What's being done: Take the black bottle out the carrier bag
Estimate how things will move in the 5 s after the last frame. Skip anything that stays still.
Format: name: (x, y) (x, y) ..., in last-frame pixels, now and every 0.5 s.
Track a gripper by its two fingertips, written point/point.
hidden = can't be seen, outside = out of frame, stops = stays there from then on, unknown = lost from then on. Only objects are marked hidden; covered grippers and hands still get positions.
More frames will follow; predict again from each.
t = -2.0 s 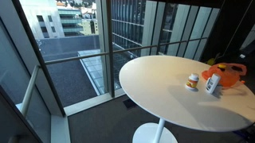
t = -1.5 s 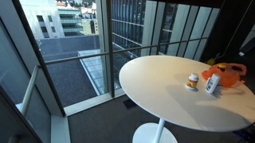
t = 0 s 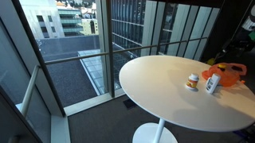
black bottle with yellow cap: (218, 74) (218, 74) (218, 74) (218, 73) (218, 71) (218, 69) (217, 62) (215, 54) (210, 57) (208, 64) (207, 67)
black robot gripper: (217, 57)/(226, 60) (215, 59)/(225, 63) (215, 62)/(225, 66) (215, 64)/(225, 68) (217, 62)/(225, 65) (219, 61)/(225, 63) (219, 54)/(224, 56) (218, 46)/(223, 48) (213, 49)/(218, 51) (211, 56)/(216, 58) (209, 58)/(215, 60)

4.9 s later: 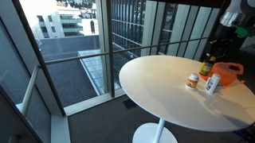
black bottle with yellow cap: (207, 67) (204, 67) (202, 67) (199, 66) (199, 67) (199, 68) (199, 68) (200, 68) (200, 68) (202, 68) (199, 75)
black robot gripper: (210, 58)/(215, 60) (207, 58)/(212, 61) (204, 58)/(210, 60) (202, 58)/(208, 60) (201, 58)/(207, 60) (201, 59)/(207, 61) (201, 59)/(207, 61) (202, 60)/(208, 62) (202, 60)/(208, 62) (198, 58)/(212, 62) (197, 58)/(214, 62)

